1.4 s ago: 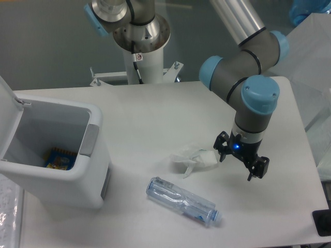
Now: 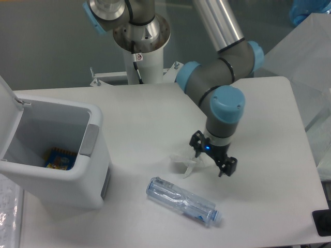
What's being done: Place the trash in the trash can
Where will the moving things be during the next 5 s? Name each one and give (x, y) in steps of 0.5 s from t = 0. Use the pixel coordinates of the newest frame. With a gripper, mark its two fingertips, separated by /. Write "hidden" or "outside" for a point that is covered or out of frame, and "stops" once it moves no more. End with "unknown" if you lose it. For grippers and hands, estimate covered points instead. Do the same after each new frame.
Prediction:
crumpled white wrapper: (194, 160) (194, 164) (195, 169) (195, 173) (166, 174) (116, 152) (63, 130) (65, 157) stops
gripper: (220, 175)/(198, 157) (211, 165)/(192, 147) (201, 167)/(201, 167) (212, 173)/(212, 173) (185, 184)/(185, 184) (131, 162)/(131, 162) (68, 127)/(68, 127) (72, 133)/(46, 106) (146, 156)/(112, 135) (204, 188)/(171, 173) (214, 190)/(182, 185)

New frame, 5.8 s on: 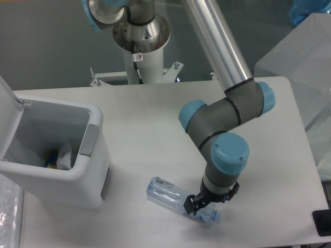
clear plastic bottle: (183, 202) (183, 202) (182, 203) (180, 205) (181, 208) (186, 212) (172, 213) (124, 203) (77, 193) (30, 172) (39, 159)
gripper: (222, 200)/(195, 211) (222, 203)/(198, 218) (216, 206)/(193, 222) (207, 209)/(184, 225) (203, 219)/(187, 230) (204, 224)/(191, 233) (205, 247)/outside outside/(136, 247) (88, 214)/(59, 200) (24, 191)/outside (20, 183)/outside

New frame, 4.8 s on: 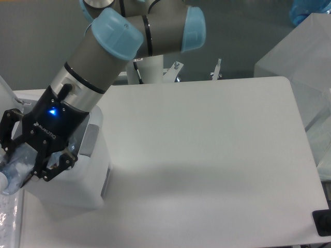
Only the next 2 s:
clear plastic bottle: (27, 163) (64, 151) (64, 152) stops
gripper: (25, 186)/(3, 170) (30, 175)/outside (72, 172)/(35, 143) (183, 181)/(142, 161) (249, 187)/(210, 175)

